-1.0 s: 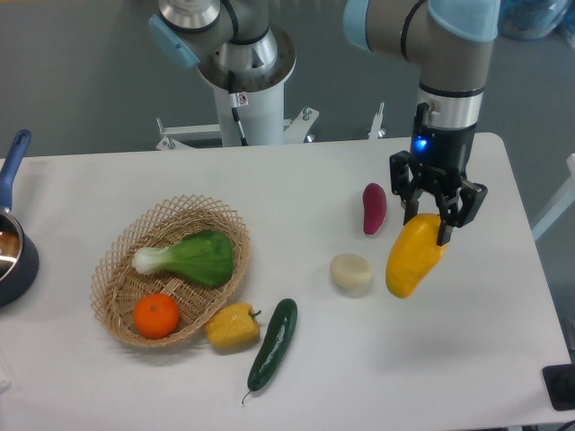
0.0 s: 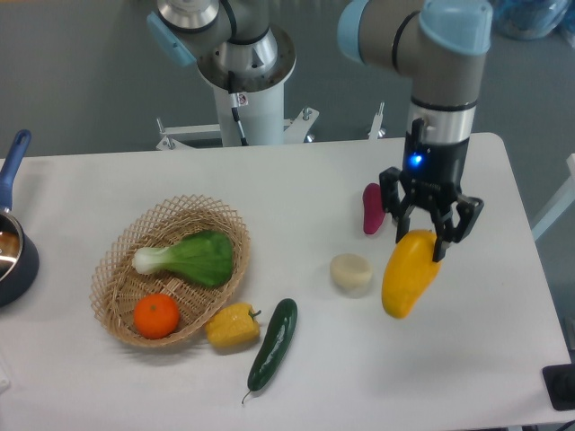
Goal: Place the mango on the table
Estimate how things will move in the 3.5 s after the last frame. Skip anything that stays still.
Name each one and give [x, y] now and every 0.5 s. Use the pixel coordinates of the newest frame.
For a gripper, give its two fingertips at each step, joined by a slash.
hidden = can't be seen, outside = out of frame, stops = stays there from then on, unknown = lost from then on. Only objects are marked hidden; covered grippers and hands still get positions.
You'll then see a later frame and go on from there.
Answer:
yellow mango: [411, 273] [404, 315] [397, 340] [390, 345] [384, 345] [384, 343] [383, 337] [382, 336]
gripper: [432, 255]/[409, 245] [421, 302]/[400, 291] [415, 334]/[395, 322] [409, 336]/[387, 322] [403, 336]/[380, 319] [407, 337]/[381, 314] [428, 336]/[390, 303] [507, 328]/[454, 300]

